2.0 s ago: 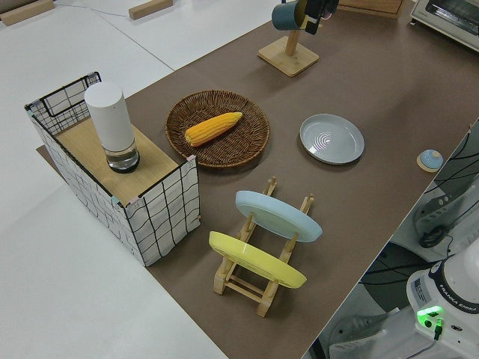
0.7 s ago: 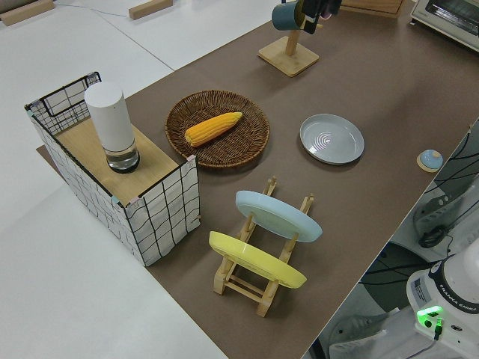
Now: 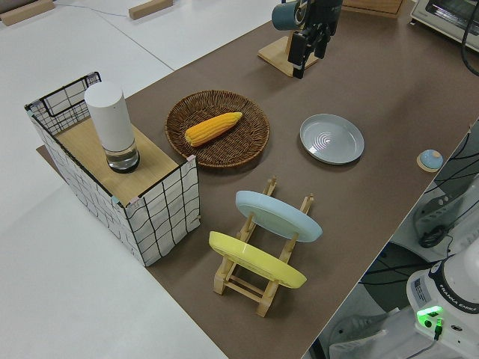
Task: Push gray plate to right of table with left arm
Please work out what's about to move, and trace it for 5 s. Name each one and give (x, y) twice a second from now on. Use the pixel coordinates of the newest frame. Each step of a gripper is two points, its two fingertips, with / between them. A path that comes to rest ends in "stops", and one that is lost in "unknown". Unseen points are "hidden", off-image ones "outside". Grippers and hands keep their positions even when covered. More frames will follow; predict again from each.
gray plate: (332, 139) (332, 139) (332, 139) (332, 139) (332, 139) (332, 139) (336, 139) (338, 139) (338, 139) (339, 139) (343, 133)
black robot gripper: (298, 77)/(320, 58) (299, 122)/(318, 101) (306, 156)/(322, 134) (315, 170)/(328, 148) (320, 167)/(333, 145) (325, 164)/(337, 143) (326, 162)/(333, 151) (326, 161)/(329, 156) (326, 161)/(329, 157) (327, 160)/(329, 157) (331, 154)/(334, 151)

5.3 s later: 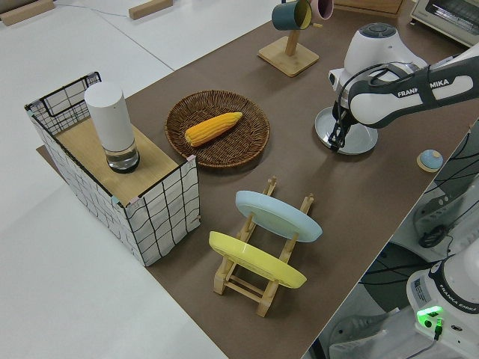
gray plate: (346, 130) (357, 122) (368, 113) (377, 104) (384, 96) (392, 88) (398, 83) (403, 81) stops
black robot gripper: (334, 151)/(336, 147) (345, 141)/(347, 138) (355, 130)/(357, 127) (364, 120)/(366, 117) (372, 111)/(374, 108) (380, 103)/(382, 100) (386, 97)/(388, 94) (390, 95)/(394, 90) (389, 96)/(397, 85) (382, 92)/(392, 78) (375, 88)/(388, 71)

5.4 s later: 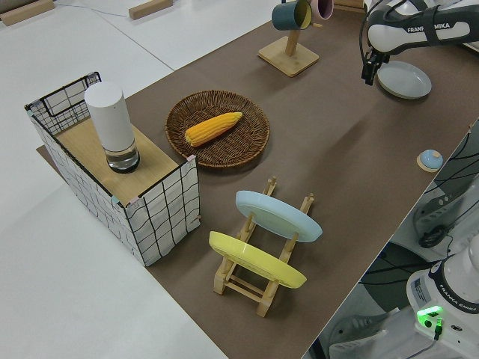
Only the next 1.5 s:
black robot gripper: (369, 85)/(384, 65) (352, 78)/(368, 59) (337, 66)/(356, 47) (328, 45)/(349, 26)

